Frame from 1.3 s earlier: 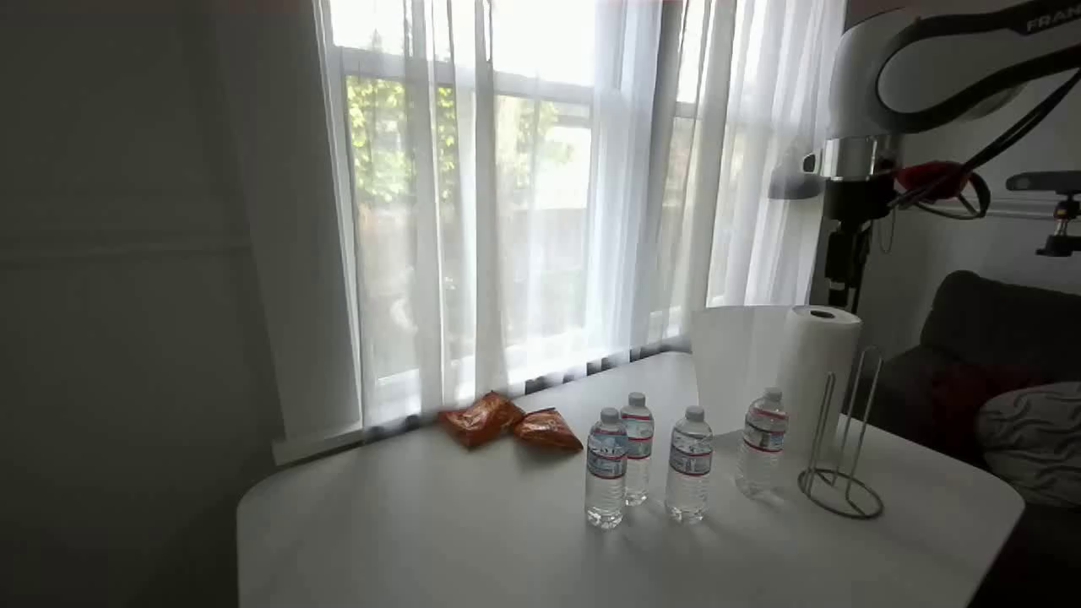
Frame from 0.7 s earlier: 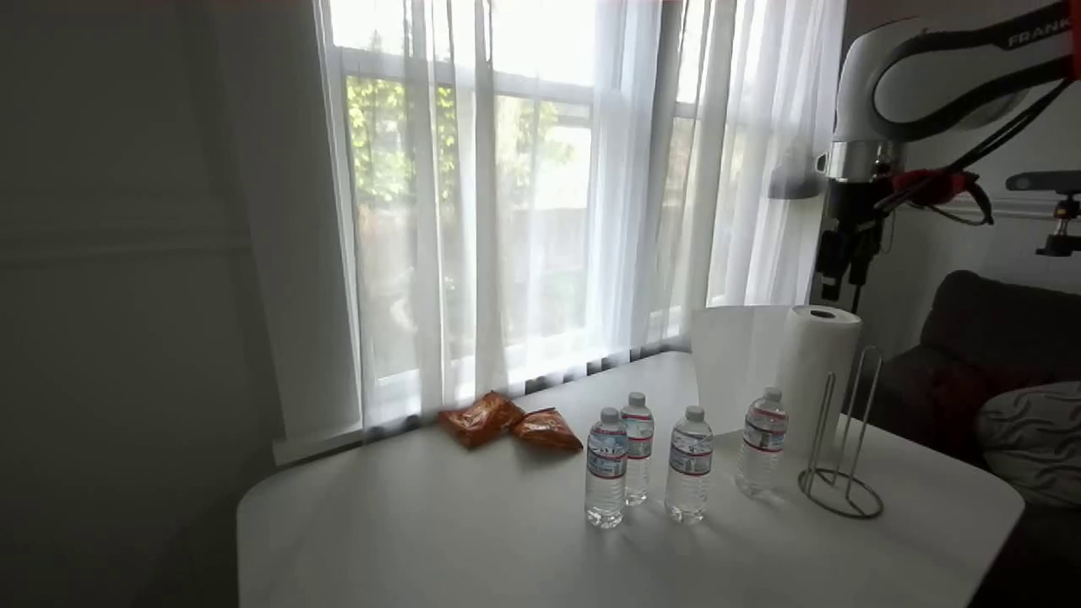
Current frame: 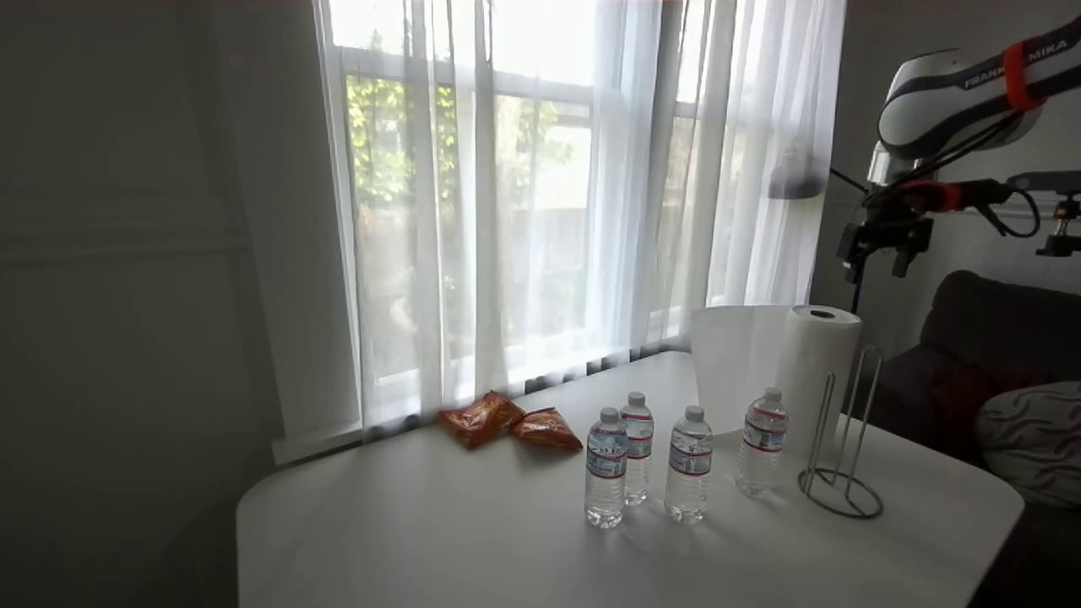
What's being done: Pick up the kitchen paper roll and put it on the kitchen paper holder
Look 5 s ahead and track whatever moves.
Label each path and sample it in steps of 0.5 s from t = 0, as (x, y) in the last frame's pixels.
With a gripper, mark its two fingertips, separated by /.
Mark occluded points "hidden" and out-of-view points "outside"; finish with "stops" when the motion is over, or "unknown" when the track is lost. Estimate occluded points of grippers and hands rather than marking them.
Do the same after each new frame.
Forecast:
white kitchen paper roll: (812, 383) (812, 383) (812, 383) (812, 383) (812, 383) (812, 383) (812, 381) (818, 346) (828, 289) (848, 244) (870, 229)
gripper: (898, 276)/(854, 282) (885, 297)/(838, 301) (878, 307)/(831, 310) (876, 311)/(828, 312) (872, 316)/(824, 316) (868, 322)/(825, 322) (851, 327)/(833, 326) (847, 294)/(839, 293) (868, 228)/(860, 228) (895, 173)/(886, 172) (925, 155)/(916, 154)

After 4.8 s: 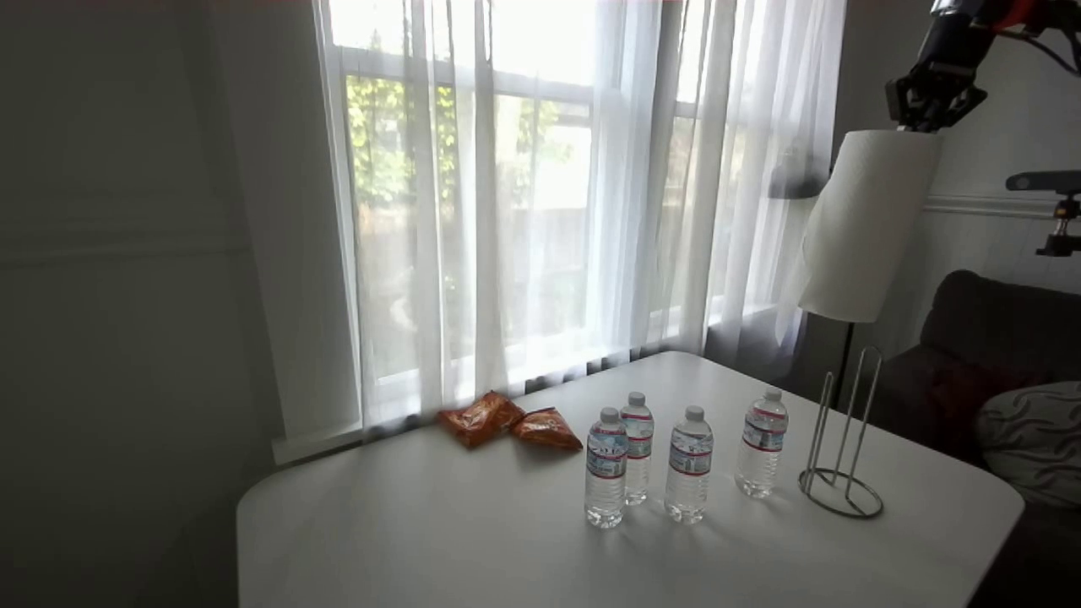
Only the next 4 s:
white kitchen paper roll: (863, 226) (881, 232) (894, 238) (893, 248) (888, 265) (888, 284) (885, 303) (876, 348) (865, 424)
gripper: (913, 156)/(904, 155) (934, 159)/(926, 158) (938, 161)/(929, 160) (932, 171)/(924, 171) (924, 187)/(916, 187) (924, 206)/(917, 206) (919, 225)/(911, 225) (920, 237)/(901, 237) (936, 221)/(893, 221)

